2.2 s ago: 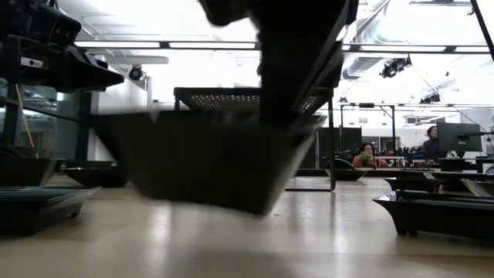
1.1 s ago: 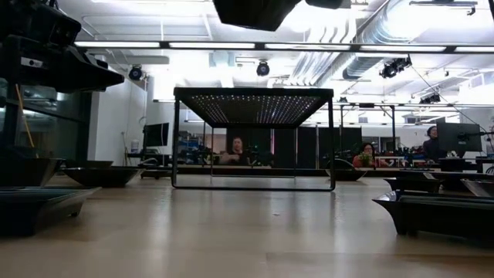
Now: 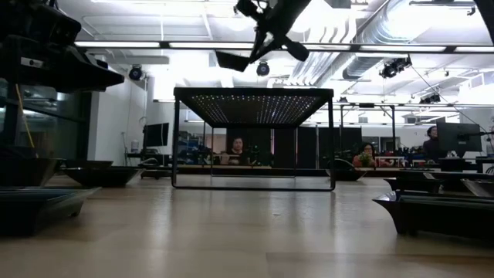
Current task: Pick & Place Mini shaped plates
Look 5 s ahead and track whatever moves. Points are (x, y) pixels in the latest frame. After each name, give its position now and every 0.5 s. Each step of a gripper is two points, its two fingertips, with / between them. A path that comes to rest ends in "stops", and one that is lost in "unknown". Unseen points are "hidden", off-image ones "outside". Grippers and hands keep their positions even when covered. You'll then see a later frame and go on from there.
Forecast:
black square mini plate: (234, 61) (237, 79) (240, 85) (240, 90) hidden hidden hidden hidden hidden hidden hidden
robot's right gripper: (249, 63)/(249, 63) (253, 79)/(253, 79) (256, 88)/(256, 88) (256, 92)/(256, 93) (254, 96)/(256, 97) (250, 91)/(255, 95) (273, 61)/(280, 65) (324, 61)/(331, 62) (321, 106)/(327, 108) (346, 153)/(352, 153) (352, 164)/(354, 162)

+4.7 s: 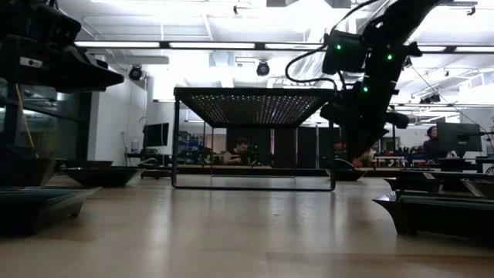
black round mini plate: (346, 174) (346, 174) (346, 174) (346, 174) (346, 173) (347, 171) (355, 158) (359, 130) (340, 96) (300, 79) (278, 85)
robot's right gripper: (348, 159)/(353, 159) (355, 166)/(355, 164) (354, 172)/(354, 169) (354, 179)/(353, 176) (354, 178)/(353, 175) (354, 177)/(354, 177) (359, 160)/(359, 160) (370, 133)/(370, 133) (358, 94)/(358, 94) (308, 75)/(308, 75) (287, 87)/(287, 87)

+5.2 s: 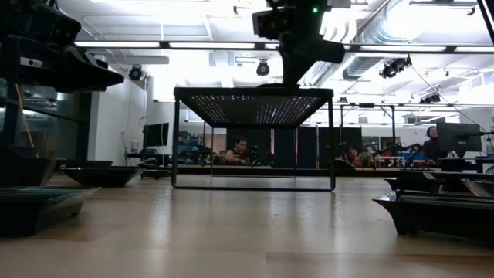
robot's right gripper: (287, 92)/(287, 92) (283, 96)/(283, 96) (284, 99)/(284, 99) (286, 100)/(285, 100) (290, 102)/(287, 99) (319, 80)/(317, 76) (384, 69)/(385, 73) (472, 119)/(469, 121) (487, 170)/(473, 163) (491, 185)/(473, 175) (469, 185)/(456, 175)

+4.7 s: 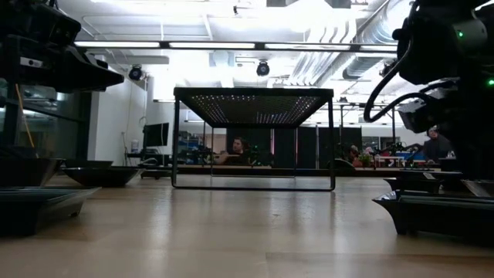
black polygonal mini plate: (457, 181) (455, 181) (454, 181) (452, 181) (450, 179) (452, 164) (452, 140) (450, 115) (443, 96) (427, 85) (387, 79)
robot's right gripper: (491, 191)/(473, 181) (463, 185)/(452, 175) (455, 185)/(449, 179) (455, 184)/(453, 183) (455, 183)/(455, 183) (454, 164)/(454, 164) (459, 124)/(459, 124) (452, 95)/(452, 95) (453, 91)/(453, 91) (448, 80)/(448, 80) (410, 75)/(410, 75)

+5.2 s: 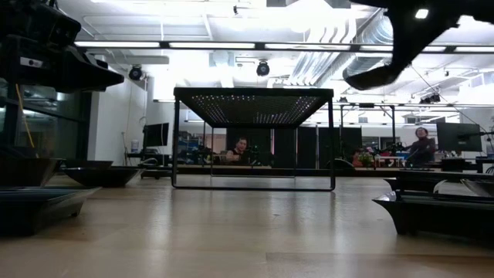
black polygonal mini plate: (371, 78) (337, 66) (298, 64) (283, 80) hidden hidden hidden hidden hidden hidden hidden
robot's right gripper: (395, 74)/(395, 74) (358, 66)/(358, 66) (317, 63)/(317, 62) (301, 83)/(301, 83) (293, 88)/(293, 88) (293, 88)/(293, 88) (294, 90)/(290, 87) (295, 90)/(287, 84) (317, 79)/(307, 71) (356, 85)/(354, 81) (445, 111)/(451, 116)

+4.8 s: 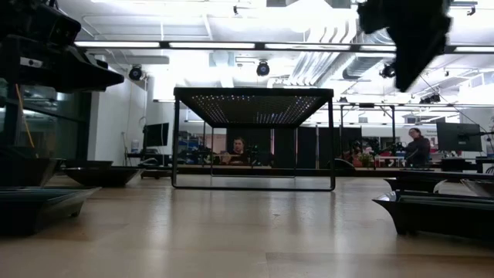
black oval mini plate: (486, 189) (486, 189) (486, 189) (486, 189) (486, 189) (485, 189) (482, 181) (454, 80) (341, 49) (302, 75) (284, 70)
robot's right gripper: (398, 90)/(402, 94) outside outside outside outside outside outside (447, 77)/(447, 77) (331, 41)/(331, 41) (298, 69)/(298, 69) (281, 67)/(281, 67)

